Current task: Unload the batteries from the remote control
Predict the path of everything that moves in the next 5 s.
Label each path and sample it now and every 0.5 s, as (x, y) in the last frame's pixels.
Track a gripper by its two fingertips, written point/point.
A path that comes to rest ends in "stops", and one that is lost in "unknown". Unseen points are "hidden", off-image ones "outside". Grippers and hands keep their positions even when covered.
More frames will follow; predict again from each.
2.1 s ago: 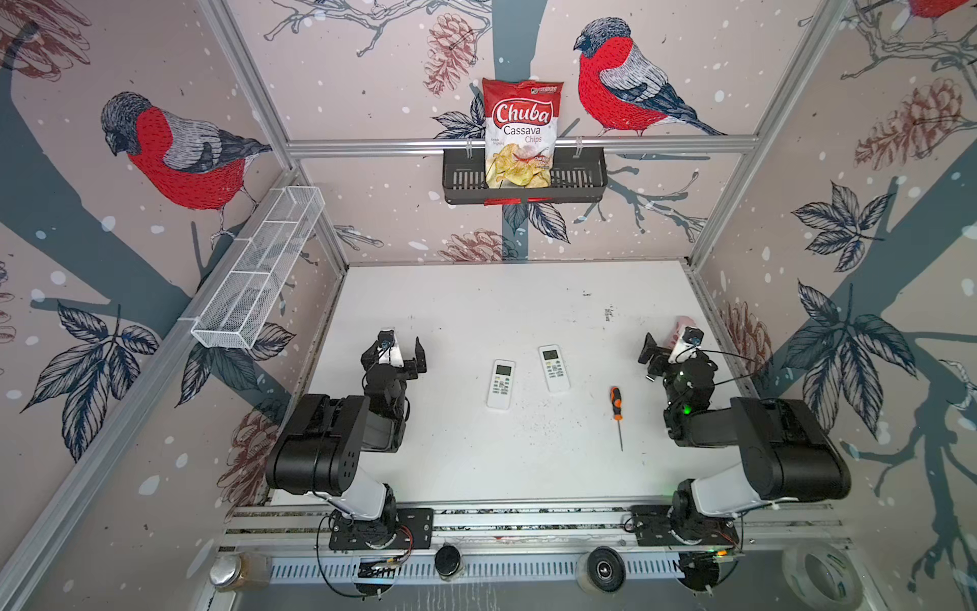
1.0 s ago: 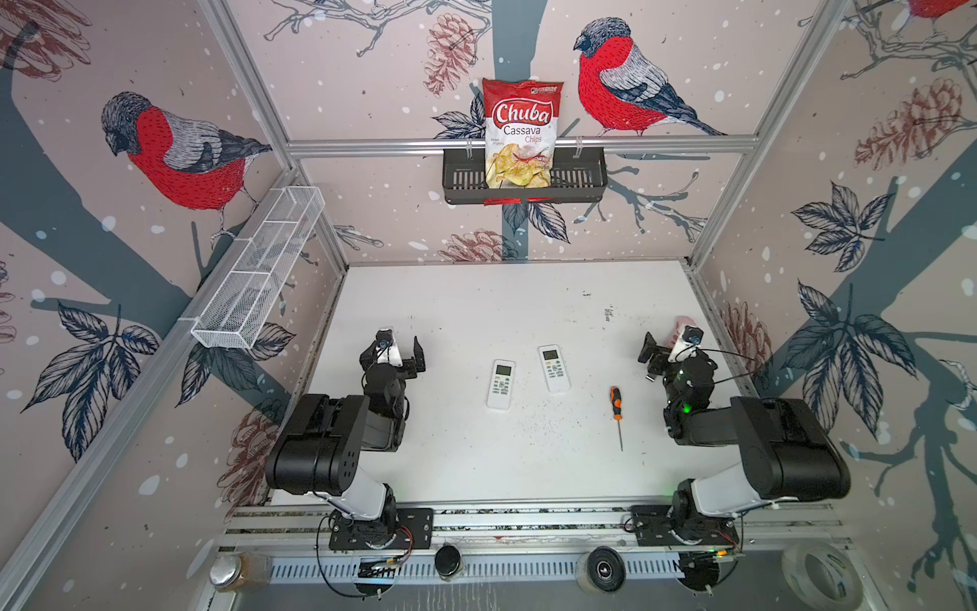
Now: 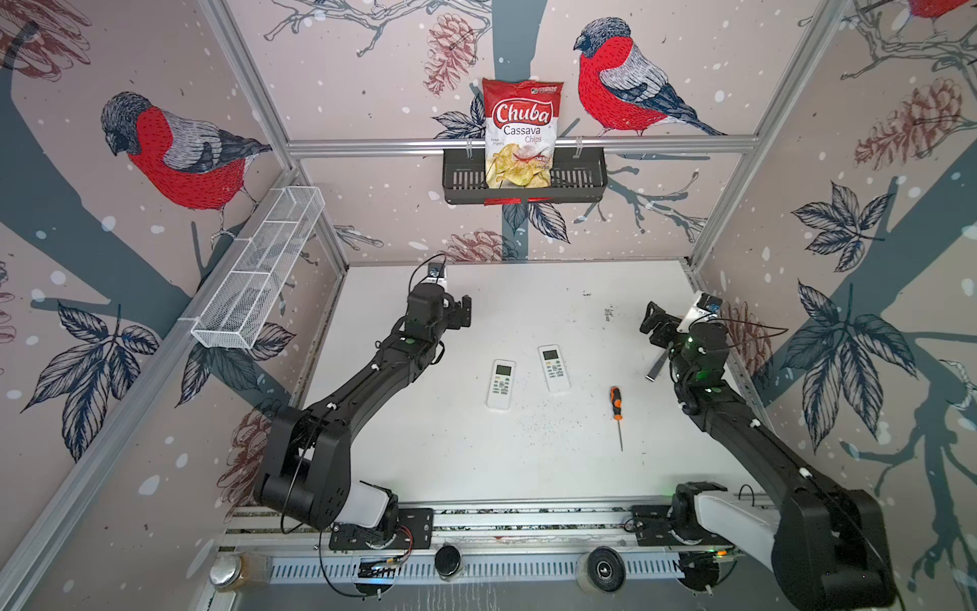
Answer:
white remote control: (501, 383) (501, 383) (501, 383) (501, 383) (501, 383) (500, 382) (503, 371) (514, 347) (529, 327) (532, 312) (534, 298)
robot's left gripper: (428, 295)/(466, 297) (473, 331)/(507, 340) (489, 363)/(520, 370) (494, 370)/(519, 376) (494, 369)/(517, 375) (497, 368)/(515, 372) (504, 356)/(523, 360) (513, 328)/(529, 330) (543, 304)/(552, 305) (545, 277)/(544, 276) (542, 271)/(542, 271)
robot's right gripper: (651, 304)/(686, 317) (631, 317)/(662, 330) (627, 320)/(656, 334) (623, 318)/(652, 332) (625, 316)/(654, 329) (626, 315)/(654, 328) (620, 316)/(651, 327) (609, 320)/(634, 317) (594, 320)/(603, 311) (571, 300)/(579, 291) (551, 293)/(557, 287)

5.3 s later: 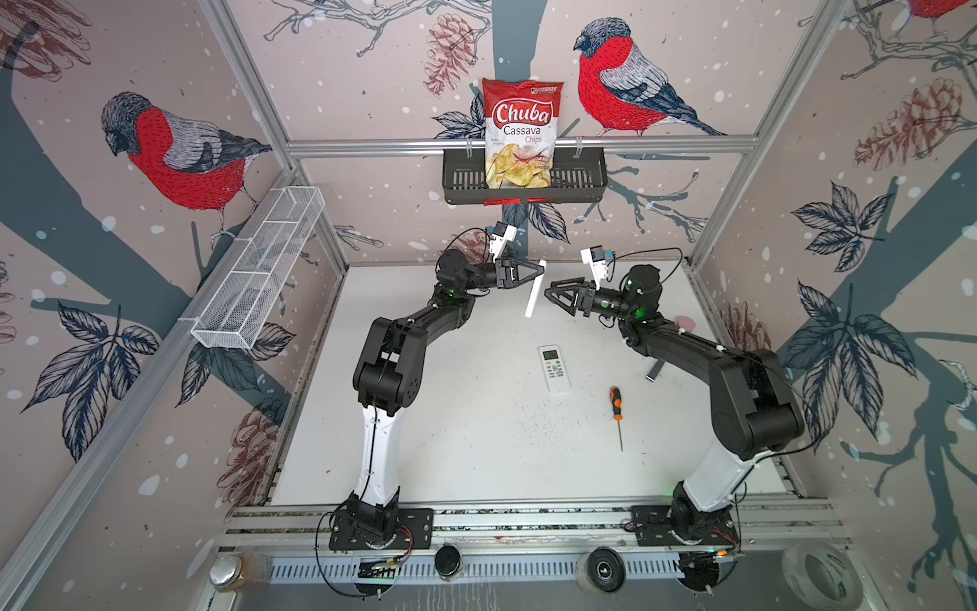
white remote control: (536, 289) (536, 288) (536, 288) (536, 287) (536, 287) (538, 287) (539, 289) (530, 325) (530, 335) (550, 296) (554, 290)
robot's left gripper: (543, 270)/(543, 269) (544, 268)/(544, 267) (544, 270)/(544, 268) (544, 267)/(544, 267) (542, 267)/(542, 267) (533, 264)/(534, 263) (492, 270)/(510, 267) (459, 313)/(483, 307) (477, 325)/(492, 321) (477, 320)/(501, 321) (497, 304)/(520, 310)
robot's right gripper: (545, 292)/(550, 285) (535, 290)/(539, 283) (532, 286)/(535, 281) (533, 283)/(534, 281) (532, 283)/(533, 281) (536, 284)/(537, 281) (533, 285)/(541, 284) (519, 324)/(535, 320) (519, 332)/(535, 326) (542, 287)/(555, 294) (550, 272)/(559, 284)

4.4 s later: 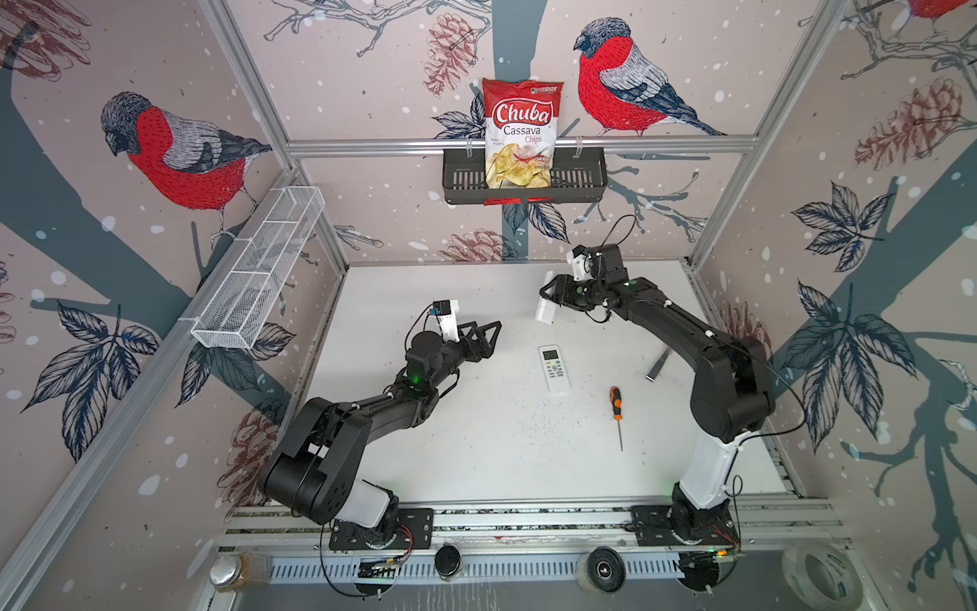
robot's left gripper: (476, 323)/(499, 323) (492, 310)/(516, 315) (515, 293)/(534, 298) (529, 293)/(543, 295) (535, 299)/(546, 300) (545, 302)/(548, 303) (540, 305)/(545, 306) (531, 303)/(546, 306) (522, 314)/(539, 317) (526, 309)/(541, 312) (531, 307)/(540, 309)
robot's right gripper: (540, 292)/(554, 297) (549, 278)/(558, 290) (552, 268)/(560, 281) (558, 265)/(566, 278) (555, 276)/(561, 289) (554, 278)/(561, 291) stops

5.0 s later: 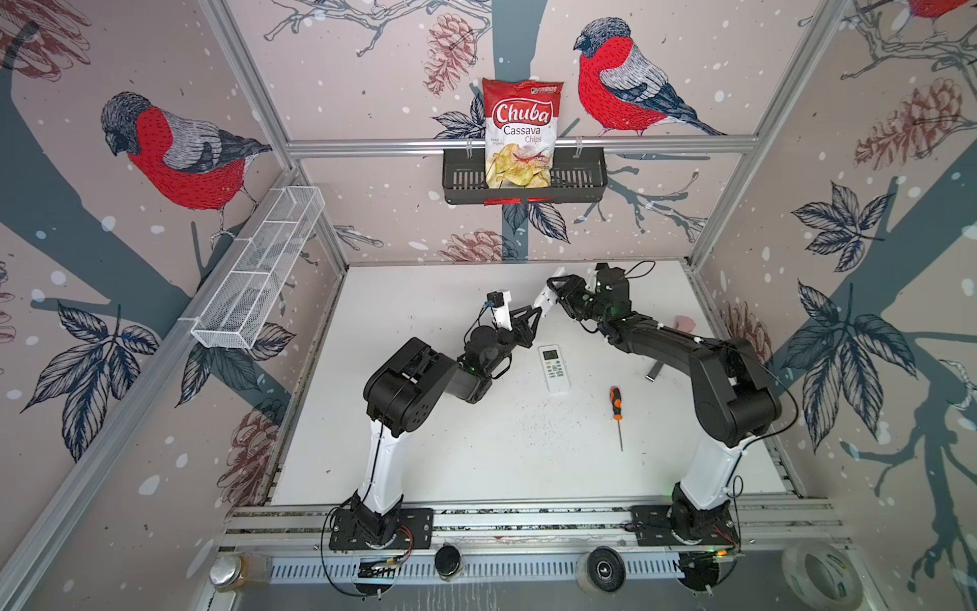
white remote control: (550, 292) (550, 292) (551, 292) (552, 292) (551, 292) (551, 292) (551, 292) (556, 293) (558, 294) (537, 302) (514, 330)
robot's left gripper: (531, 307)/(540, 309) (535, 306)/(540, 307) (533, 311)/(537, 312) (535, 309)/(545, 311) (542, 310)/(550, 312) (543, 309)/(550, 310) (545, 307)/(548, 308) (541, 313)/(544, 314) (520, 313)/(523, 314) (467, 305)/(495, 304) (431, 328)/(465, 320)
robot's right gripper: (548, 280)/(555, 293) (548, 280)/(555, 293) (551, 280)/(558, 293) (550, 280)/(557, 293) (550, 282)/(557, 294) (549, 281)/(557, 294) (549, 282)/(557, 294) (553, 282)/(560, 294) (555, 286)/(564, 298) (526, 291)/(540, 298) (499, 325)/(516, 324)

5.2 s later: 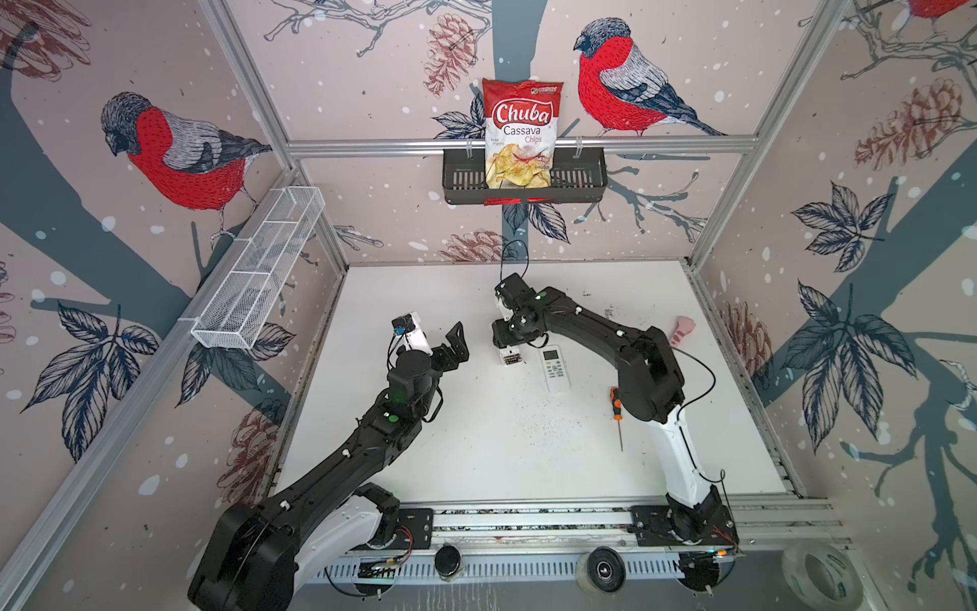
white remote control: (508, 342) (503, 360) stops
orange and black screwdriver: (617, 412) (617, 412) (617, 412) (617, 412) (617, 412) (617, 412) (617, 412) (618, 411) (610, 395) (592, 344) (568, 295)
robot's left gripper: (425, 333)/(459, 324) (414, 344)/(449, 333) (415, 346)/(450, 336) (415, 342)/(451, 332) (458, 328)/(492, 326) (469, 331)/(500, 338) (473, 348)/(506, 357) (481, 342)/(515, 350) (479, 339)/(514, 345) (488, 329)/(520, 337) (501, 310)/(529, 320)
robot's right gripper: (494, 342)/(511, 338) (489, 366)/(505, 358) (490, 369)/(507, 361) (485, 365)/(506, 355) (548, 337)/(565, 336) (605, 350)/(618, 353) (608, 376)/(621, 378) (610, 392)/(622, 393) (608, 390)/(617, 391) (590, 319)/(598, 322) (571, 264)/(577, 269)

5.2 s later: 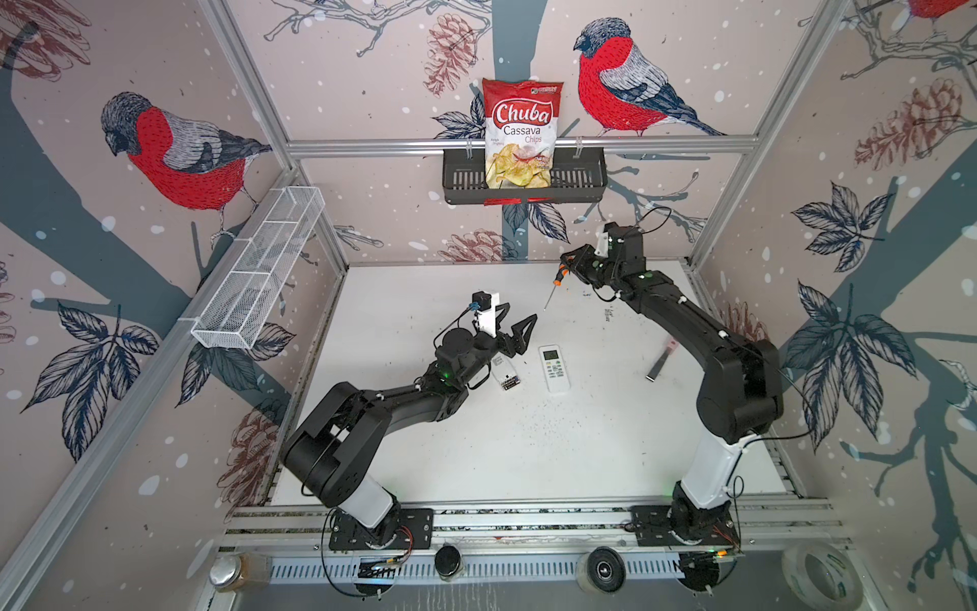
orange and black screwdriver: (557, 281) (548, 283) (541, 286) (540, 292) (539, 291) (532, 285) (534, 284) (537, 287) stops
robot's left gripper: (510, 305)/(535, 316) (524, 302)/(544, 311) (530, 300)/(544, 306) (531, 299)/(541, 303) (535, 298)/(536, 299) (528, 293)/(528, 294) (527, 288)/(528, 289) (527, 297)/(528, 298) stops
robot's right gripper: (562, 256)/(568, 261) (551, 258)/(556, 263) (546, 260)/(551, 265) (545, 264)/(550, 268) (545, 265)/(550, 269) (554, 253)/(568, 262) (556, 268)/(563, 272) (544, 281)/(547, 280) (529, 285)/(531, 284) stops

